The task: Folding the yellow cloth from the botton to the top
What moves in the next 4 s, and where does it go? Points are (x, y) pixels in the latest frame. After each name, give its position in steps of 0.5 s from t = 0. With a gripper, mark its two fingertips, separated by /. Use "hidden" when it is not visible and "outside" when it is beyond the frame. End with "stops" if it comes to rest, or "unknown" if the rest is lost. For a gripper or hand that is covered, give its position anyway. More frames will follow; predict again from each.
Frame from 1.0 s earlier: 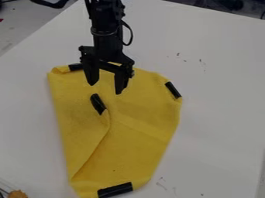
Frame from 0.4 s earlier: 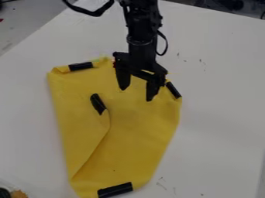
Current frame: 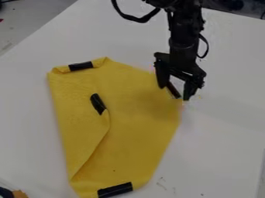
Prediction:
yellow cloth with black tape: (112, 122) (112, 122) (112, 122) (111, 122) (111, 123) (104, 125) (100, 128) (97, 128) (95, 128)
black robot gripper: (162, 88)/(186, 100) (167, 86)/(188, 95) (168, 86)/(183, 92) (169, 87)/(174, 88) (170, 86)/(174, 87) (136, 80)/(141, 80) (102, 92)/(109, 94) (82, 93)/(96, 97) (71, 94)/(89, 99)

